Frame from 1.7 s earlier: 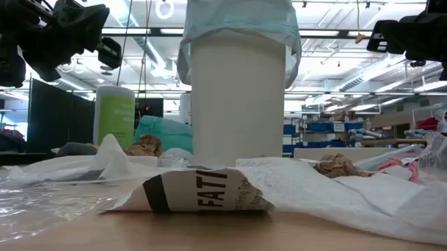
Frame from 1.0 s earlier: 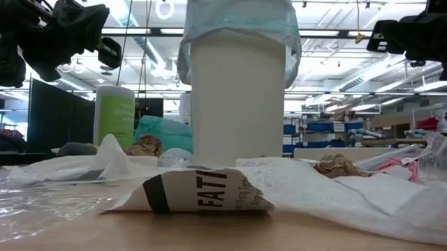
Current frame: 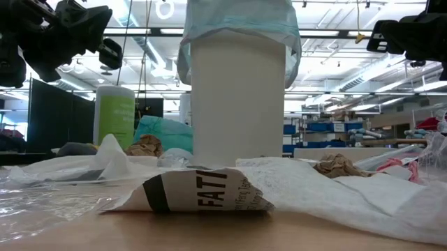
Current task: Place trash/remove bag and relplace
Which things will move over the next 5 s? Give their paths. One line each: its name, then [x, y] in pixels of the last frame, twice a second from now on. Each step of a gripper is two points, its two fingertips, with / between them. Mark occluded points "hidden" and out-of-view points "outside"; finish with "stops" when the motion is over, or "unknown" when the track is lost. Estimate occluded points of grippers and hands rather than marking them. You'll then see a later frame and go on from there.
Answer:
crumpled brown paper: [145, 149] [145, 149] [145, 149] [145, 149] [145, 149] [145, 149] [145, 149] [145, 149] [143, 140] [154, 107] hidden
robot's left gripper: [112, 11]/[109, 8] [122, 13]/[120, 10] [131, 21]/[129, 17] outside outside [138, 46]/[139, 44] [146, 85]/[146, 80] [155, 128]/[152, 126] [145, 164]/[142, 164] [151, 135]/[151, 135] [171, 62]/[171, 62]
robot's right gripper: [387, 5]/[387, 5] [387, 5]/[387, 5] [384, 5]/[384, 5] outside outside [370, 54]/[370, 54] [391, 81]/[388, 92] [396, 90]/[393, 105] [395, 90]/[394, 105] [384, 96]/[385, 106] [369, 94]/[371, 104]

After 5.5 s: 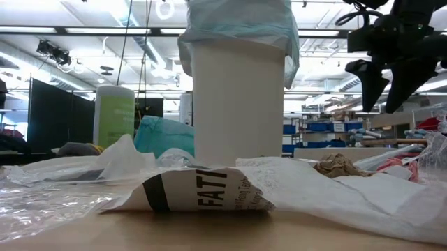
white paper towel: [105, 161] [105, 161] [105, 161] [105, 161] [105, 161] [105, 161] [103, 162] [97, 147] [99, 90] hidden hidden
white paper sheet: [52, 176] [52, 176] [52, 176] [52, 176] [52, 176] [52, 176] [52, 176] [54, 172] [65, 152] [73, 159] [74, 172]
robot's left gripper: outside [227, 10]/[228, 8] outside [140, 33]/[141, 25] [112, 104]/[116, 97] [120, 136]/[123, 131] [117, 167]/[119, 169] [120, 144]/[120, 144] [120, 65]/[120, 64] outside outside
robot's right gripper: [364, 92]/[367, 102] [356, 92]/[360, 101] [355, 92]/[359, 101] [352, 92]/[357, 101] [352, 92]/[357, 101] [352, 92]/[357, 101] [353, 92]/[357, 101] [353, 92]/[357, 101] [352, 92]/[357, 101] [357, 106]/[365, 113] [370, 130]/[380, 138]

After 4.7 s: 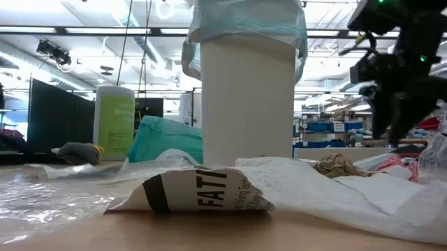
black and white packaging scrap: [388, 159] [388, 159] [388, 159] [388, 159] [388, 159] [388, 162] [378, 144] [369, 40] hidden hidden hidden
robot's left gripper: outside outside outside outside outside outside outside [143, 5]/outside [146, 6]/[146, 0] stops
robot's right gripper: [367, 124]/[377, 131] [369, 127]/[378, 137] [365, 114]/[370, 127] [390, 70]/[383, 93] [414, 114]/[392, 123] [404, 137]/[384, 139] [387, 128]/[387, 128] [354, 11]/[354, 11] outside outside outside

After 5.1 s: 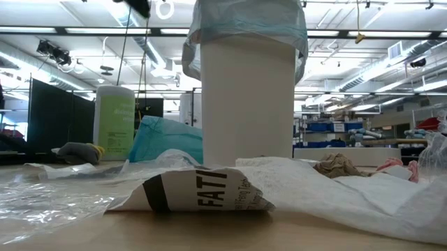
white bin with blue liner: [247, 80] [247, 80] [247, 80] [247, 80] [249, 80] [257, 80] stops
white paper sheet: [74, 172] [74, 172] [74, 172] [76, 169] [74, 165] [61, 152] [59, 131] hidden hidden hidden hidden
robot's left gripper: [145, 18]/[145, 10] [110, 83]/[100, 72] [131, 117]/[121, 111] [131, 149]/[120, 146] [133, 181]/[125, 178] [125, 161]/[125, 161] [131, 117]/[131, 117] [101, 40]/[101, 40] outside outside outside

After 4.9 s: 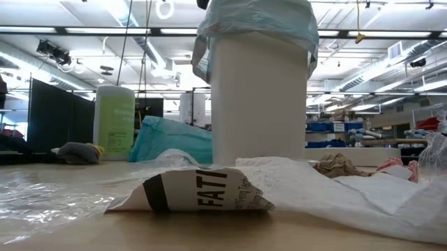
crumpled clear plastic wrap: [436, 153] [436, 153] [436, 153] [436, 153] [435, 135] [433, 87] [430, 40] hidden hidden hidden hidden
robot's left gripper: outside outside outside outside outside outside outside outside outside outside [161, 31]/[159, 19]
robot's right gripper: outside outside outside/[402, 47] outside/[436, 119] outside outside [436, 16]/[436, 16] outside outside outside outside

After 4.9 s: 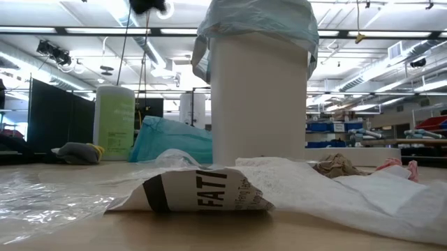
small crumpled white tissue: [176, 159] [176, 159] [176, 159] [176, 159] [176, 159] [175, 159] [174, 160] [175, 165] [174, 161] [167, 109] [159, 57]
robot's left gripper: [162, 13]/[160, 2] [156, 88]/[155, 76] [163, 118]/[165, 110] [173, 133]/[175, 127] [178, 144]/[180, 140] [184, 153]/[186, 150] [187, 151]/[189, 148] [182, 166]/[184, 163] [187, 160]/[187, 160] [210, 92]/[210, 92] [172, 61]/[172, 61]

